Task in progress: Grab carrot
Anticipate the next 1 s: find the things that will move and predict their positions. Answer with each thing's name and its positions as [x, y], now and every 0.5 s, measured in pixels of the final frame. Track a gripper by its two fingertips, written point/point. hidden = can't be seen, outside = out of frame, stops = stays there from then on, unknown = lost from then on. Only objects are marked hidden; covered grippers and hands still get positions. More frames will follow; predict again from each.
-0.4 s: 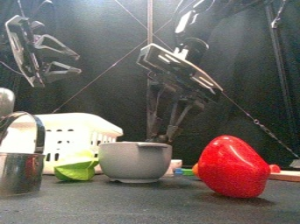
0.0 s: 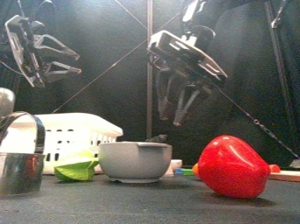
right gripper: [163, 119]/[177, 125] [201, 145]/[212, 149] [197, 160]/[215, 164]

